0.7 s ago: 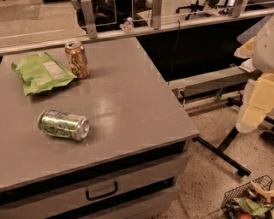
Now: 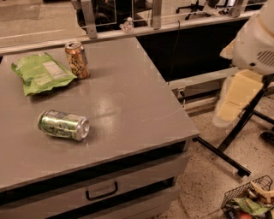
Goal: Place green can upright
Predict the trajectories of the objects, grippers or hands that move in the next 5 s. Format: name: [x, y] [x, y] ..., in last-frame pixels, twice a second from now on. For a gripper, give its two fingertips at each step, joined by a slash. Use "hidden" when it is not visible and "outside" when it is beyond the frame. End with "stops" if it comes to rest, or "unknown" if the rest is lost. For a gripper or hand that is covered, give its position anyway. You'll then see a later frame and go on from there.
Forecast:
green can: [64, 125] [63, 126] [63, 126] [63, 126] [64, 124] [64, 125] [64, 125] [64, 125] [63, 126] [64, 125] [63, 119]
robot gripper: [220, 123]/[223, 74] [191, 119]/[199, 72] [161, 115]/[174, 71] [138, 112]/[156, 70] [116, 110]/[136, 68] [85, 120]/[107, 77] [55, 131]/[80, 86] [34, 142]/[62, 95] [30, 152]/[56, 103] [36, 147]/[56, 108] [43, 133]/[54, 107]

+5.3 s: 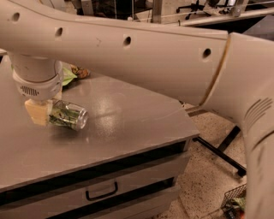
green can: [62, 114] [69, 91] [83, 65] [96, 57] [107, 58] [114, 65] [115, 73] [115, 81] [118, 86] stops
robot gripper: [44, 123]/[53, 103] [48, 96]/[58, 77] [64, 64]/[73, 46] [80, 54]/[86, 37] [95, 57]/[98, 38] [105, 65]/[106, 45] [106, 73]/[108, 53] [107, 81]/[109, 61] [111, 86]/[115, 65] [120, 93]/[124, 65] [138, 104]/[143, 58]

